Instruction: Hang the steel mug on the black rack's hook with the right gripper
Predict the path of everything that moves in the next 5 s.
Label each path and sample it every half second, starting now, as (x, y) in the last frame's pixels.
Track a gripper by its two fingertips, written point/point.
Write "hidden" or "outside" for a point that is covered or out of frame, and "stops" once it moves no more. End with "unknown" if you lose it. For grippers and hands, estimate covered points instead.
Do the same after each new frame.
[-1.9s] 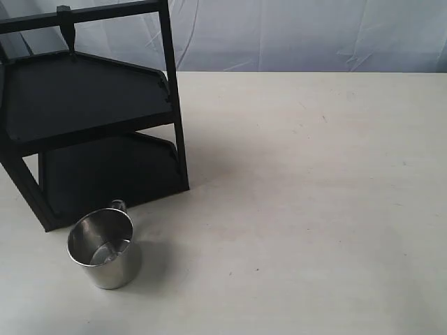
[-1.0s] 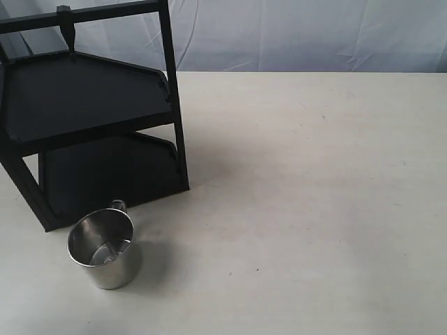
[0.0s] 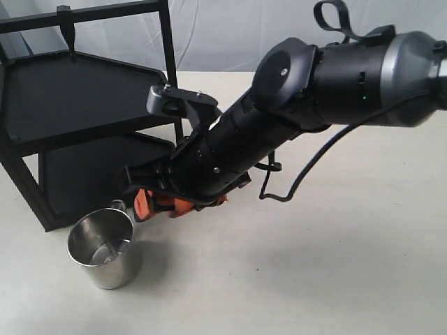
steel mug: (104, 247) (104, 247) (104, 247) (98, 246) (70, 243) (41, 140) (61, 103) (78, 84) (80, 94) (82, 104) (86, 111)
robot's right gripper: (136, 213)/(172, 209) (116, 225)/(155, 216) (115, 235)/(153, 226) (118, 238)/(155, 229) (136, 254)/(138, 253) (66, 122)/(69, 121) (87, 97)/(89, 96) (105, 83)/(107, 83) (113, 105)/(114, 106) (113, 108)/(114, 108) (115, 127)/(125, 129)

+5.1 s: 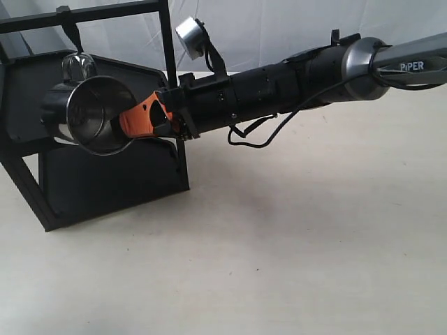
steel mug: (89, 110) (105, 98) (92, 112) (99, 111) (106, 109) stops
robot's right gripper: (115, 127)/(125, 130) (139, 104)/(150, 106) (135, 89)/(145, 94) (159, 72)/(165, 77) (236, 61)/(236, 61) (379, 79)/(379, 79) (443, 79)/(443, 79) outside outside outside outside

